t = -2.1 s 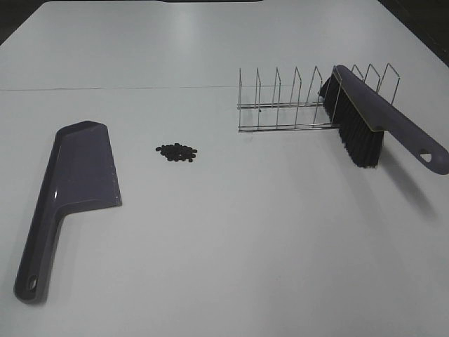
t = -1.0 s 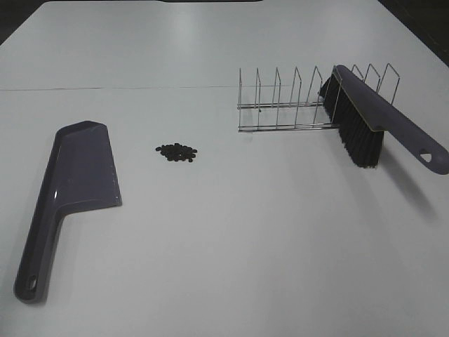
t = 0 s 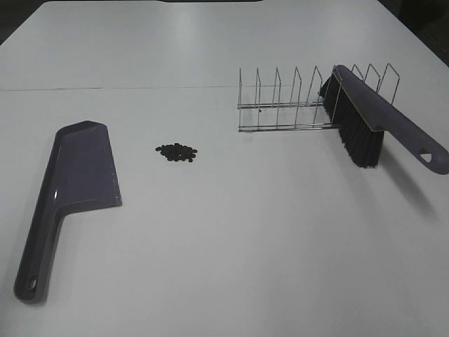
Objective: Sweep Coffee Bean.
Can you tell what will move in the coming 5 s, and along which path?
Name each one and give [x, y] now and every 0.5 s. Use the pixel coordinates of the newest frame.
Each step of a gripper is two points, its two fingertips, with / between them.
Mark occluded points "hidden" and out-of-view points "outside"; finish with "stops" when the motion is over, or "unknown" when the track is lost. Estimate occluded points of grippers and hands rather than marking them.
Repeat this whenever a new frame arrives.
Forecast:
dark purple dustpan: [71, 197] [71, 197] [71, 197] [71, 197] [71, 197] [71, 197] [73, 195] [74, 188] [75, 178] stops
left gripper: outside outside outside outside outside [23, 256]/[63, 254] [19, 252]/[52, 253] [11, 238]/[39, 243] [6, 223]/[33, 229] stops

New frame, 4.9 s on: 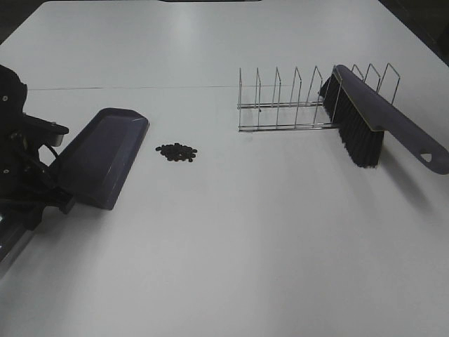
dark purple dustpan: [78, 180] [78, 180] [78, 180] [78, 180] [78, 180] [78, 180] [77, 180] [76, 183] [75, 184] stops
purple brush with black bristles: [376, 119] [376, 119] [376, 119] [376, 119] [376, 119] [376, 119] [377, 117] [385, 102] [410, 53] [421, 94] [415, 128]
left gripper: [6, 223]/[32, 230] [6, 223]/[33, 230] [6, 223]/[33, 230] [6, 223]/[33, 230] [6, 223]/[33, 230] [6, 223]/[33, 230] [5, 223]/[33, 231] [5, 226]/[32, 233] [5, 227]/[32, 234] [1, 231]/[28, 239] [4, 229]/[29, 237]
right gripper: outside [404, 79]/[442, 76] [385, 83]/[429, 80] [368, 97]/[414, 94] [353, 116]/[397, 114] [350, 117]/[387, 113] [355, 119]/[384, 116] [371, 107]/[392, 104] [400, 61]/[424, 57] [416, 103]/[442, 99] [410, 141]/[436, 135]

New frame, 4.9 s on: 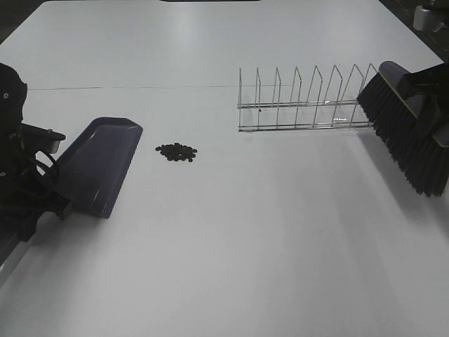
dark purple dustpan: [71, 190] [85, 178] [99, 168] [100, 169] [83, 166] [96, 173] [100, 175] stops
purple brush with black bristles: [423, 127] [394, 131] [339, 137] [291, 128] [274, 114] [228, 137] [162, 154] [193, 51] [305, 63] [399, 114] [429, 140]
pile of coffee beans: [177, 152] [177, 152] [177, 152] [177, 152] [177, 152] [177, 152] hidden [97, 173] stops
left gripper: [0, 233]/[25, 241] [15, 216]/[39, 225] [33, 202]/[56, 212] [35, 205]/[57, 216] [20, 202]/[44, 211] [36, 212]/[59, 222] [39, 215]/[62, 225] [39, 216]/[64, 225] [43, 216]/[69, 223] [46, 216]/[72, 223] [46, 216]/[74, 223]
right gripper: [419, 140]/[446, 134] [385, 145]/[410, 139] [316, 148]/[335, 140] [269, 139]/[287, 131] [254, 125]/[272, 117] [212, 148]/[228, 139] [146, 158]/[165, 151] [173, 54]/[192, 46] [275, 72]/[298, 63] [382, 122]/[402, 116] [418, 146]/[441, 141]

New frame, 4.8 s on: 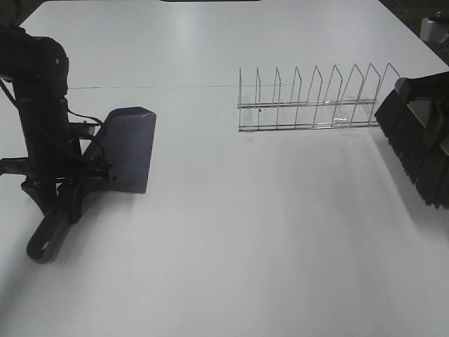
dark purple dustpan: [101, 173] [101, 173] [101, 173] [101, 173] [101, 173] [103, 170] [103, 170] [106, 170] [110, 170] [114, 169] [119, 164]
purple brush with black bristles: [437, 143] [418, 136] [405, 128] [393, 119] [383, 110] [382, 107] [383, 107] [386, 115] [387, 121] stops
pile of coffee beans: [96, 173] [96, 173] [96, 173] [96, 173] [96, 173] [99, 170] [99, 170] [101, 169] [105, 169] [108, 169] [113, 164]
left gripper: [46, 216]/[74, 223] [46, 216]/[74, 223] [46, 216]/[74, 223] [46, 216]/[74, 223] [46, 216]/[74, 223] [50, 213]/[76, 219] [50, 213]/[76, 219] [54, 213]/[81, 219] [59, 213]/[86, 218] [63, 214]/[92, 219] [70, 207]/[97, 211]
right gripper: [428, 148]/[448, 143] [403, 142]/[428, 139] [389, 133]/[413, 130] [375, 123]/[399, 121] [365, 113]/[387, 111] [363, 110]/[386, 108] [365, 110]/[387, 108] [365, 106]/[400, 106] [379, 76]/[426, 77] [396, 40]/[448, 40] outside

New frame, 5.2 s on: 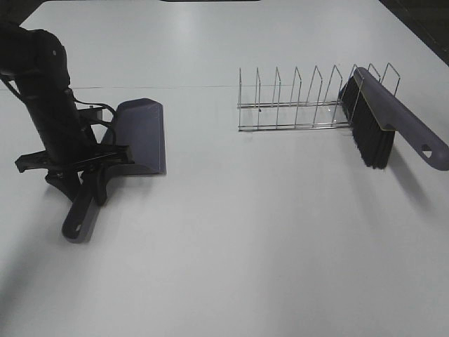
left gripper: [74, 201]/[100, 205] [71, 203]/[113, 202] [55, 189]/[103, 187] [25, 165]/[80, 165] [1, 146]/[60, 149] outside outside outside outside outside outside

